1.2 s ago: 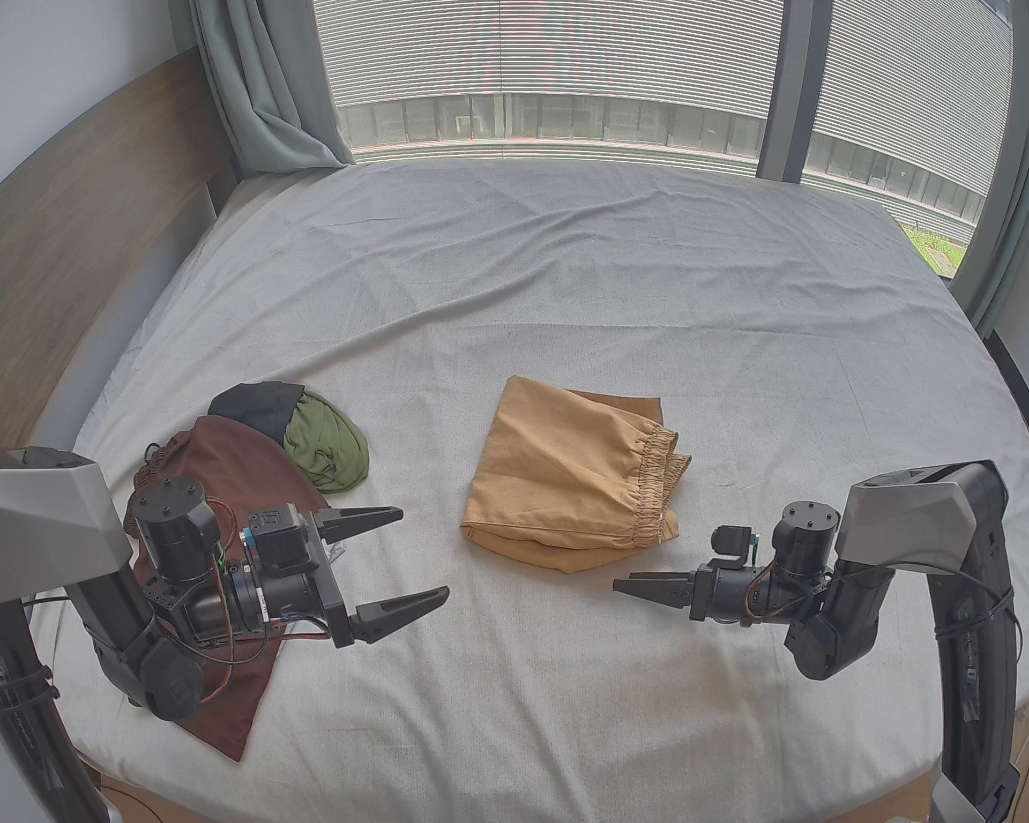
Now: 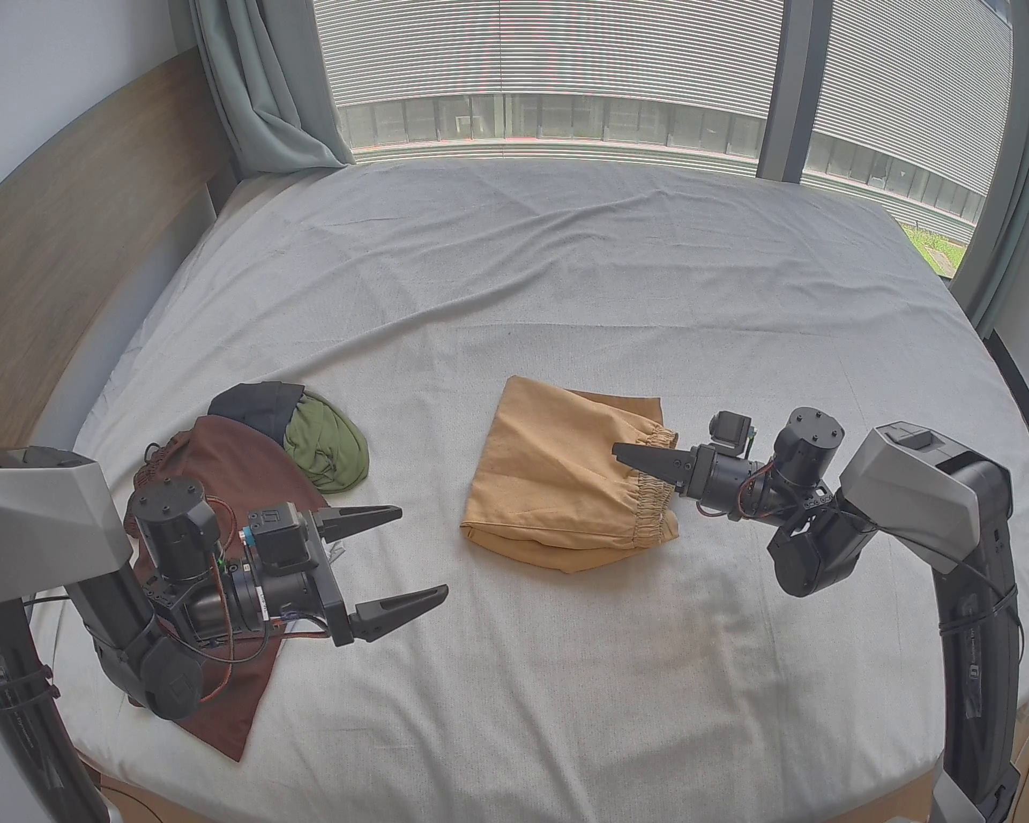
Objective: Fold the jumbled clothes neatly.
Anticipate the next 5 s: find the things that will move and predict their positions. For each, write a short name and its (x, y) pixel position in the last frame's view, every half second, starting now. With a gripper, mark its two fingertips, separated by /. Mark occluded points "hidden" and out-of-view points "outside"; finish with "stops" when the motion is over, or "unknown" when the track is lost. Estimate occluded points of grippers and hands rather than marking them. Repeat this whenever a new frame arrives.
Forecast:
robot's left gripper: (400, 515)/(444, 591) (400, 515)/(443, 591) (409, 518)/(453, 598) (456, 555)/(498, 648) (490, 603)/(530, 734) (385, 564)/(443, 726) (227, 511)/(279, 644) (144, 591)/(190, 736) (82, 639)/(138, 786) (65, 669)/(133, 810) (100, 711)/(179, 812)
robot's right gripper: (616, 446)/(621, 453) (609, 492)/(617, 497) (635, 439)/(639, 446) (752, 425)/(757, 423) (840, 476)/(858, 439) (866, 585)/(876, 493) (943, 721)/(950, 579) outside/(1012, 679) (999, 800)/outside outside (986, 676)/outside

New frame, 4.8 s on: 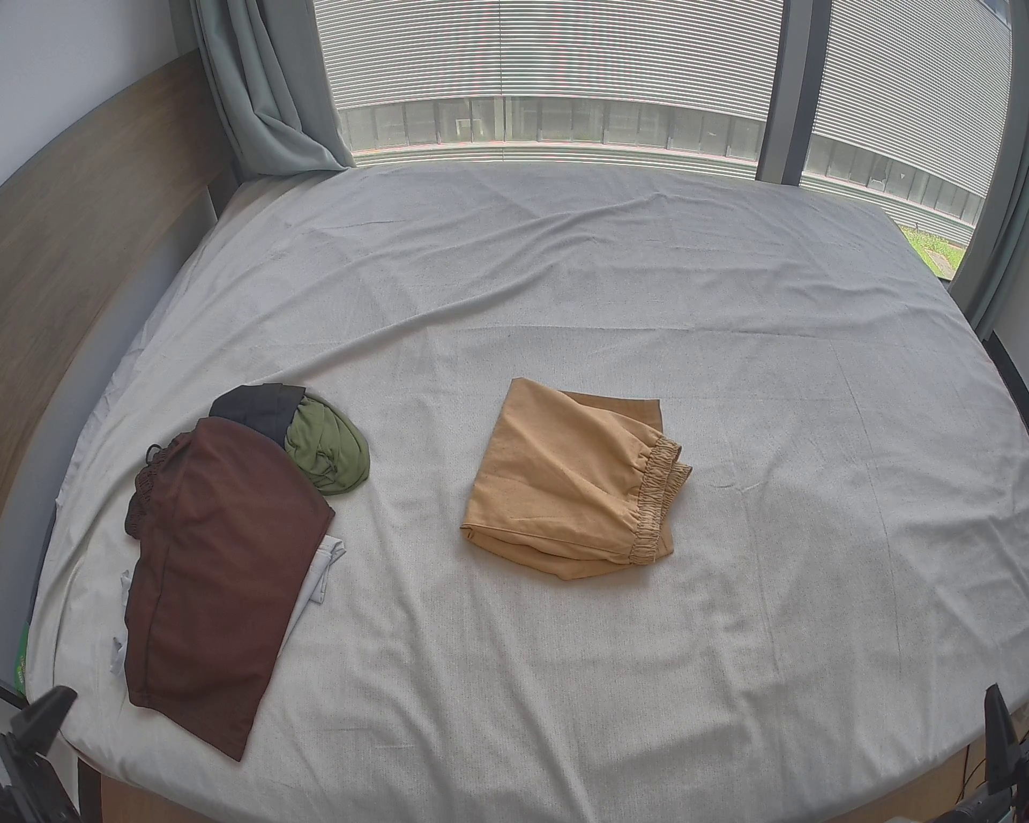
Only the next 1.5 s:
robot's left gripper: (71, 690)/(146, 820) (58, 686)/(134, 749) (49, 690)/(121, 732) (49, 690)/(122, 732)
robot's right gripper: (994, 686)/outside (978, 679)/outside (968, 690)/(1022, 652) (968, 690)/(1022, 652)

